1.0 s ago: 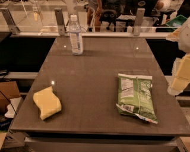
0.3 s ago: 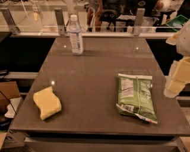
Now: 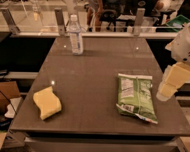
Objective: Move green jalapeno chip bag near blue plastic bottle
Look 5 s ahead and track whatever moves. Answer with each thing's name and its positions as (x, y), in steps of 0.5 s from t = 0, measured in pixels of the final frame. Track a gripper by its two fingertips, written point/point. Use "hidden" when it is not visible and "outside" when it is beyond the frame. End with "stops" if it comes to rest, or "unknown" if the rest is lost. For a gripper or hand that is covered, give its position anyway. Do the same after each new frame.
green jalapeno chip bag: (136, 97) (136, 97) (136, 97) (136, 97) (136, 97) (136, 97) (137, 97) (136, 89) (130, 78) (123, 65) (117, 56)
robot gripper with yellow fingers: (162, 99)/(166, 48) (150, 103)/(163, 56) (139, 109)/(159, 62) (132, 116)/(152, 72) (129, 118)/(147, 79) (128, 117)/(142, 87) (130, 112)/(135, 100) (131, 101)/(134, 94) (128, 86)/(131, 81) (121, 72)/(124, 66) (115, 61)/(117, 56)

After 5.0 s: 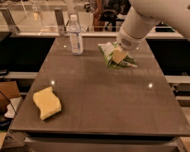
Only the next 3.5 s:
green jalapeno chip bag: (117, 56) (111, 54) (107, 52) (103, 51) (100, 50) (98, 51) (96, 52) (95, 54)
robot gripper with yellow fingers: (115, 61)/(117, 56) (109, 58)/(112, 54) (105, 56)/(108, 52) (102, 55)/(104, 51) (98, 54)/(100, 50) (95, 54)/(98, 50) (94, 57)/(97, 49) (93, 58)/(97, 47)

